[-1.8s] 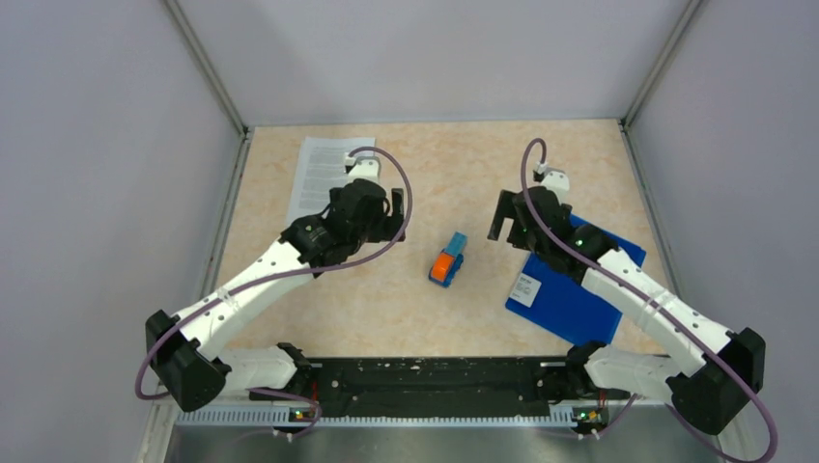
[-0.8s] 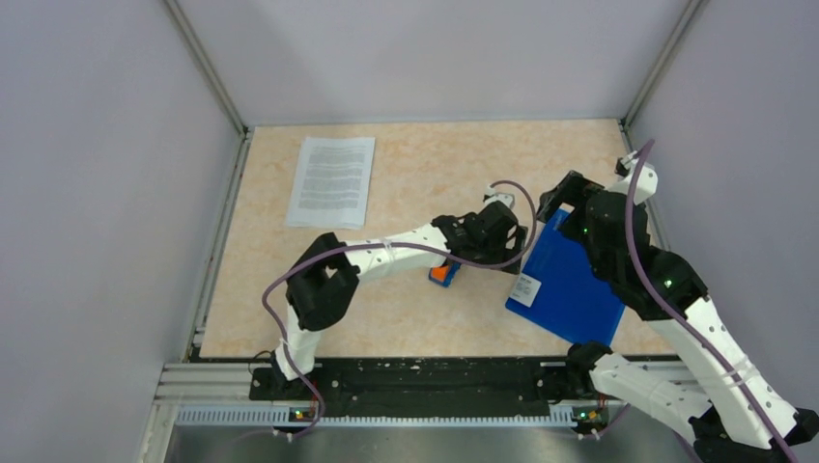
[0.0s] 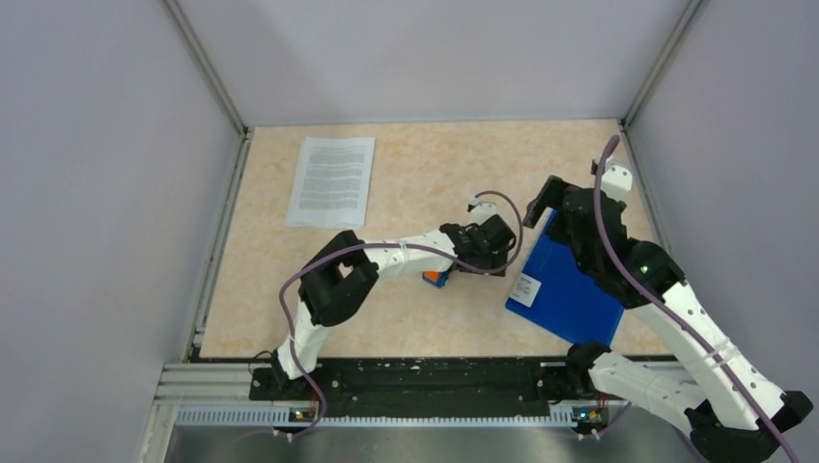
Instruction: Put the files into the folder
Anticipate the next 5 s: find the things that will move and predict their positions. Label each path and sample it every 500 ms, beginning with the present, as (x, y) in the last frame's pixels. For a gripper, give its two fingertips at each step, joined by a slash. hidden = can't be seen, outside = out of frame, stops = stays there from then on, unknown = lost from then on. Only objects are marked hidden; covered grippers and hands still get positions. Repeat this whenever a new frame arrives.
blue and orange toy truck: (443, 261) (418, 266) (386, 272) (358, 276) (335, 277) (313, 278) (297, 282) (285, 287) stops
blue folder: (577, 279) (577, 279) (577, 279) (577, 279) (577, 279) (577, 279) (577, 279) (577, 279) (577, 279) (577, 279) (553, 276)
robot's left gripper: (460, 262)/(495, 267) (439, 262)/(474, 264) (404, 272)/(438, 275) (380, 275)/(414, 280) (357, 276)/(391, 276) (327, 281)/(361, 274) (309, 283)/(341, 270) (317, 267)/(352, 256) (390, 257)/(427, 258) stops
robot's right gripper: (532, 203)/(573, 218) (525, 210)/(566, 223) (516, 214)/(557, 227) (515, 216)/(555, 229) (511, 219)/(550, 231) (505, 226)/(544, 236) (506, 234)/(545, 243) (534, 234)/(571, 250) (610, 240)/(632, 273) (633, 265)/(644, 301) (608, 238)/(623, 269)

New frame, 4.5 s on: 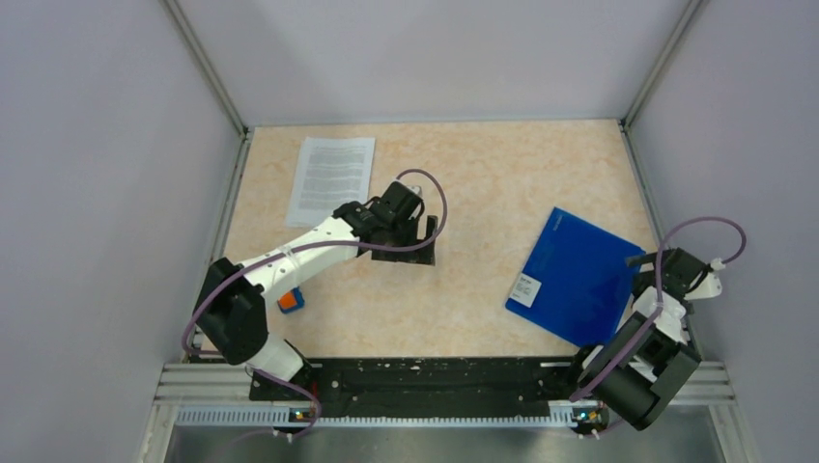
blue folder: (577, 279) (553, 276) (502, 281) (486, 285) (472, 286) (468, 287) (468, 287) (468, 280) (466, 273) stops
robot's left gripper: (397, 259)/(433, 262) (395, 257)/(431, 259) (399, 267)/(433, 264) (413, 293)/(447, 290) (410, 269)/(443, 261) (390, 284)/(423, 276) (374, 288)/(408, 281) (370, 291)/(405, 285) (375, 289)/(409, 284) (382, 288)/(416, 283) (383, 288)/(417, 283)
robot's right gripper: (633, 265)/(644, 301) (606, 237)/(622, 268) (521, 239)/(545, 261) (530, 263)/(555, 287) (496, 263)/(522, 284) (457, 301)/(485, 320) (426, 332)/(450, 355) (430, 322)/(450, 343) (458, 309)/(473, 327) (458, 307)/(469, 325) (451, 308)/(461, 327)

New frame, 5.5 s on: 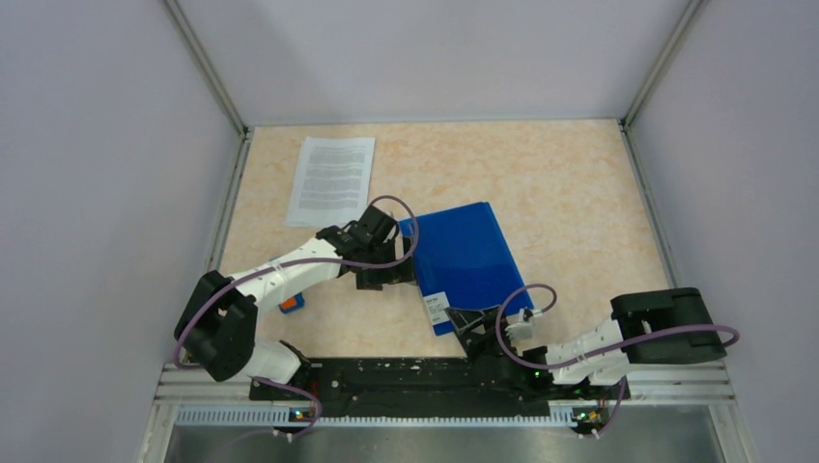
blue folder: (466, 267) (466, 267) (466, 267) (467, 265) (463, 262) (450, 252) (439, 246) (432, 248) (433, 252) (442, 261) (444, 268)
robot's left gripper: (383, 288)/(417, 283) (383, 288)/(417, 283) (383, 288)/(417, 284) (375, 285)/(409, 280) (371, 275)/(406, 269) (369, 253)/(404, 243) (368, 211)/(400, 194) (377, 210)/(401, 196) (387, 215)/(387, 215) (382, 234)/(387, 232) (363, 246)/(385, 241)
robot's right gripper: (447, 308)/(455, 327) (446, 307)/(453, 326) (445, 308)/(446, 321) (450, 313)/(450, 314) (444, 303)/(444, 303) (432, 301)/(432, 301) (433, 300)/(433, 299) (433, 302)/(434, 302) (408, 331)/(440, 310) (425, 282)/(464, 274) (442, 272)/(478, 268)

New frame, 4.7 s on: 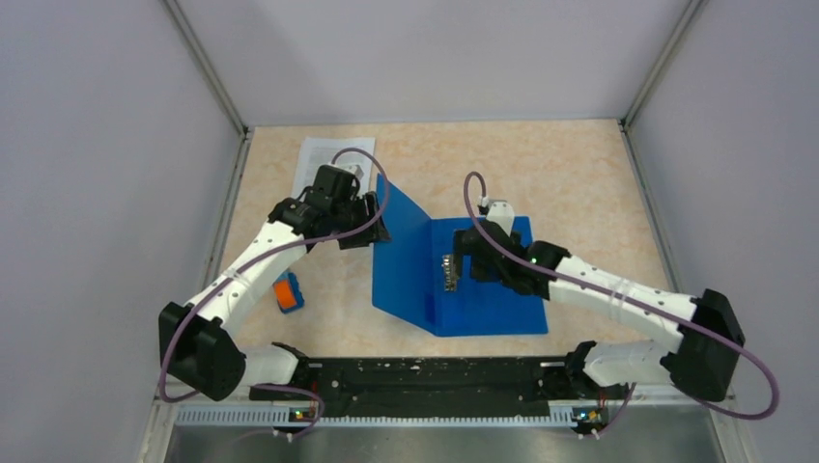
robot's left gripper: (369, 243)/(389, 238) (353, 249)/(376, 244) (336, 222)/(364, 215) (359, 232)/(377, 227) (371, 281)/(384, 277) (373, 287)/(386, 282) stops
robot's right gripper: (453, 265)/(491, 265) (436, 278)/(471, 272) (432, 270)/(466, 262) (434, 269)/(468, 262) (451, 272)/(475, 267) (451, 280)/(472, 275) (452, 277)/(466, 274) (452, 287)/(457, 286) stops

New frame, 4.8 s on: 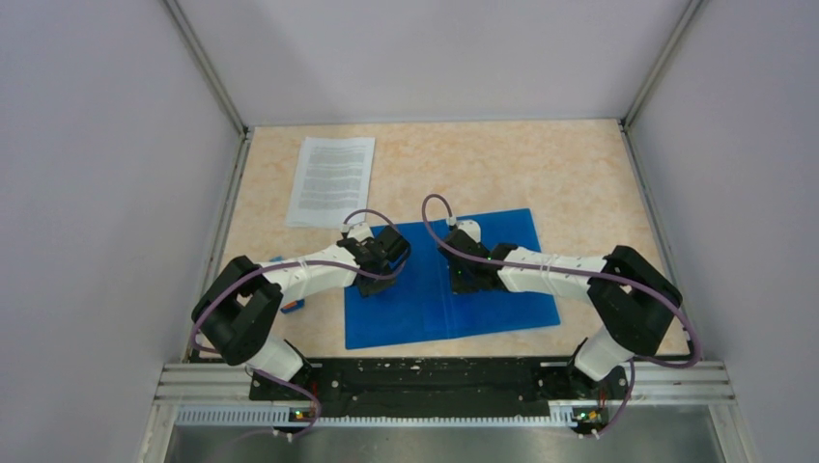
robot's right gripper: (455, 286)/(456, 286) (454, 286)/(456, 286) (454, 286)/(456, 286) (456, 287)/(457, 287) (457, 287)/(458, 287) (472, 293)/(473, 293) (463, 287)/(470, 286) (454, 283)/(458, 282) stops

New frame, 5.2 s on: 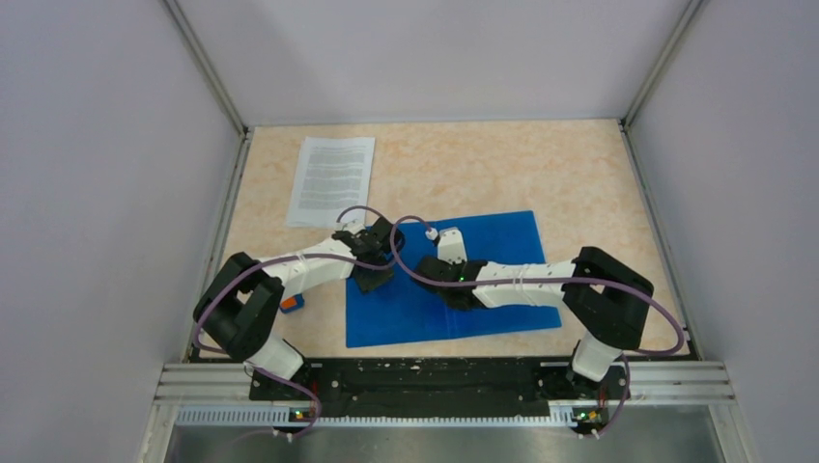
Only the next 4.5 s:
robot's right gripper: (457, 286)/(458, 285) (472, 291)/(473, 291) (464, 292)/(468, 292) (455, 293)/(458, 293) (459, 291)/(463, 291) (460, 291)/(462, 291) (469, 280)/(472, 280) stops

